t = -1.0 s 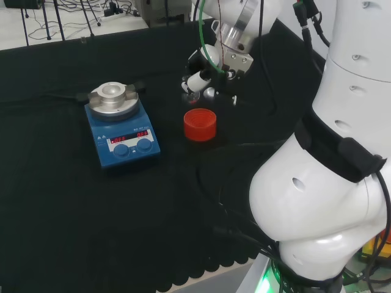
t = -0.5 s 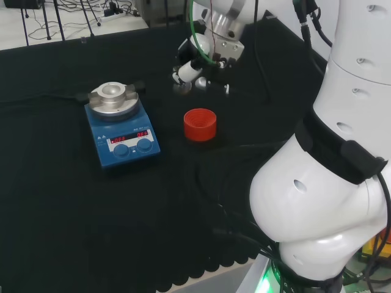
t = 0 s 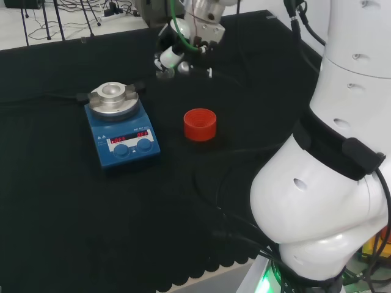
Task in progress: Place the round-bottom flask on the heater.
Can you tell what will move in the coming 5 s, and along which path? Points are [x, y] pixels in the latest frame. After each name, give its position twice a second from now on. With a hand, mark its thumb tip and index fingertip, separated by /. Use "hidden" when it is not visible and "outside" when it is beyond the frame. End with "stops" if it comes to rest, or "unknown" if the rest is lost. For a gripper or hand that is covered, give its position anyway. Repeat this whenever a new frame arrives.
clear round-bottom flask: [164, 68] [141, 62] [122, 65] [113, 71] [109, 77] [109, 80] [109, 81] [110, 83] stops
five-fingered robot hand: [158, 64]/[158, 57] [135, 57]/[134, 49] [115, 60]/[114, 53] [106, 66]/[105, 59] [102, 72]/[101, 65] [101, 74]/[100, 67] [101, 75]/[100, 69] [103, 77]/[101, 70] [103, 75]/[105, 68] [103, 73]/[108, 65] [103, 72]/[109, 63]

